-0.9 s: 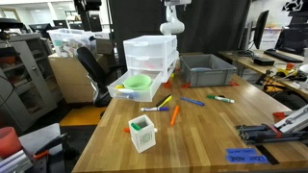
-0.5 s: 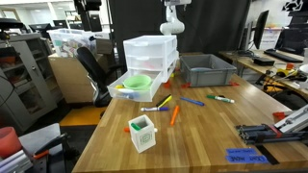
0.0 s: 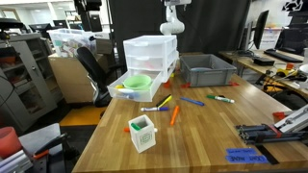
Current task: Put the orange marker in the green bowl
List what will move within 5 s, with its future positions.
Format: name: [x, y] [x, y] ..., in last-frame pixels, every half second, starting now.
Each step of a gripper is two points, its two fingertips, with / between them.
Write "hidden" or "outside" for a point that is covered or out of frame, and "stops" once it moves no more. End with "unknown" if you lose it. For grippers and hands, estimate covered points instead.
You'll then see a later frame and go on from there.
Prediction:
gripper: [97, 33]/[90, 32] [117, 45]/[104, 46] [136, 62]/[118, 63] [136, 61]/[118, 62] [154, 79]/[135, 78] [174, 97]/[155, 96] [179, 106]/[161, 105] [179, 113]/[162, 111] [177, 118]/[167, 117] [178, 120]/[167, 118] [170, 119]/[168, 118]

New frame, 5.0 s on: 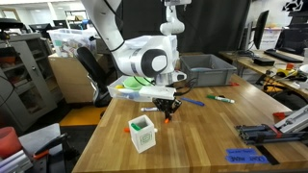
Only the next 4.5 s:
orange marker: [170, 112] [171, 113] [166, 97] [155, 83] [134, 73] [125, 79] [125, 83] [127, 84] [129, 85] [131, 85]
gripper: [170, 119]/[168, 118] [170, 120]/[168, 119] [170, 108]/[168, 108] [154, 84]/[152, 84] [137, 74]/[135, 75] [129, 80]/[127, 81] [131, 83]/[129, 85] [135, 83]/[134, 85] [143, 75]/[139, 83] [149, 69]/[140, 81]

